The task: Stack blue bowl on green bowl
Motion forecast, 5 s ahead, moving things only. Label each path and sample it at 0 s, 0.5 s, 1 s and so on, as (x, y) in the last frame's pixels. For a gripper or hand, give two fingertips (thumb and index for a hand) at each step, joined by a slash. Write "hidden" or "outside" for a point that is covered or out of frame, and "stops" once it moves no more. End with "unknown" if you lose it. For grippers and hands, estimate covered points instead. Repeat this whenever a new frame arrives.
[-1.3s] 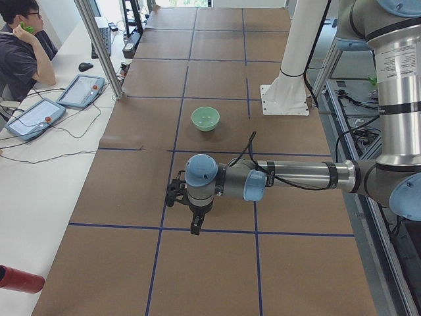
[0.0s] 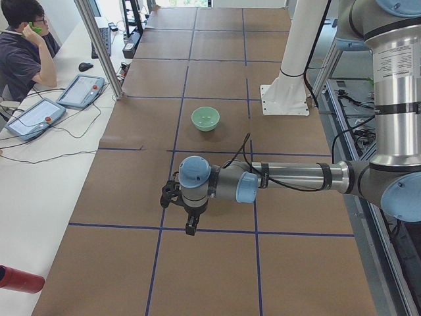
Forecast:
blue bowl: hidden hidden hidden (200, 189) (201, 183) (202, 167) (203, 142) (203, 116) stops
robot gripper: (190, 235)/(191, 226) (193, 226)/(194, 216) (195, 216)/(196, 207) (198, 207)/(198, 198) (201, 199)/(201, 193) (204, 181)/(203, 178) (207, 152)/(206, 150) (211, 123)/(208, 123) stops

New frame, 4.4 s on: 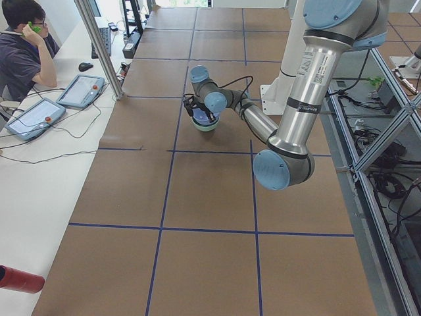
robot gripper: (214, 121)/(211, 121) (213, 123)/(210, 122) (212, 124)/(210, 124) (213, 126)/(209, 121) (206, 162)/(203, 155) (197, 202)/(197, 194) (192, 229)/(194, 219) (193, 234)/(195, 224) stops
person's hand: (30, 29)/(29, 24) (30, 29)/(29, 24) (30, 29)/(30, 24) (36, 32)/(38, 27) stops

